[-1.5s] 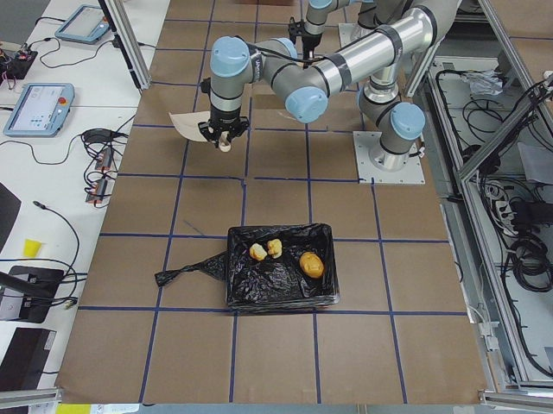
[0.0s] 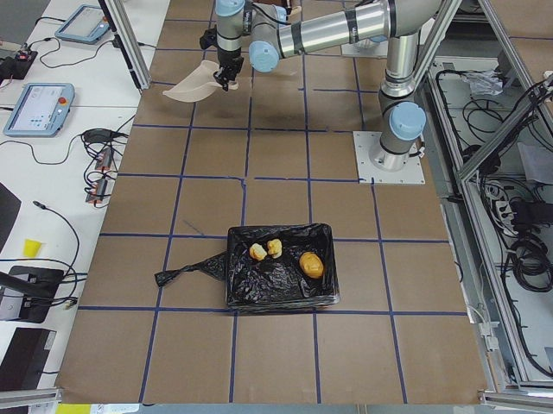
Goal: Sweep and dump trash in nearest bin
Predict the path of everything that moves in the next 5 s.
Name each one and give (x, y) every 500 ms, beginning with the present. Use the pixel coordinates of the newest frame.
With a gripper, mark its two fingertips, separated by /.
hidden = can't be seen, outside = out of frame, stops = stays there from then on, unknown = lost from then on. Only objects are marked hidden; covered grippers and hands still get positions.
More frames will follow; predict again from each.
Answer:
beige dustpan: (197, 84) (205, 81) (214, 77) (216, 78) (218, 78) stops
beige hand brush with black bristles: hidden hidden hidden hidden hidden hidden hidden hidden hidden (297, 55) (303, 68)
robot's left gripper: (229, 89)/(234, 84) (238, 82)/(241, 77) (245, 75)/(247, 70) (246, 77)/(247, 72) (250, 73)/(252, 68) (249, 74)/(251, 64) (236, 78)/(240, 64) (247, 76)/(251, 61) (255, 70)/(258, 54) stops
robot's right gripper: (284, 20)/(283, 16) (282, 16)/(281, 12) (282, 15)/(281, 11) (282, 15)/(281, 11) (282, 15)/(281, 11) (282, 15)/(281, 12) (283, 16)/(283, 12) (291, 24)/(291, 20) (307, 41)/(306, 37) (322, 57)/(321, 54) (326, 65)/(325, 61)

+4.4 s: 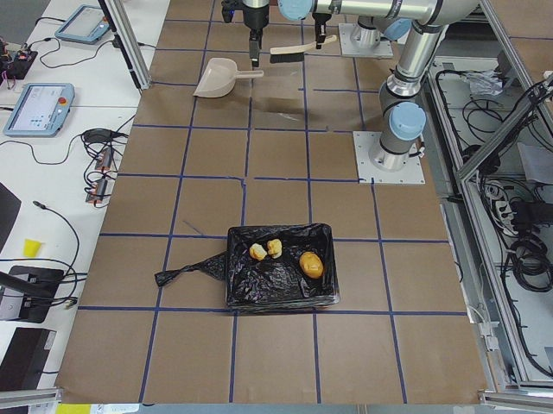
beige hand brush with black bristles: (296, 52) (303, 65) (303, 73) (303, 79) stops
robot's right gripper: (320, 53)/(319, 49) (325, 63)/(324, 60) (325, 70)/(324, 67) (325, 76)/(324, 72) (326, 77)/(325, 74) (326, 78)/(325, 74) (326, 79)/(325, 71) (320, 77)/(317, 67) (300, 62)/(298, 50) (278, 35)/(279, 23) (266, 12)/(269, 1)

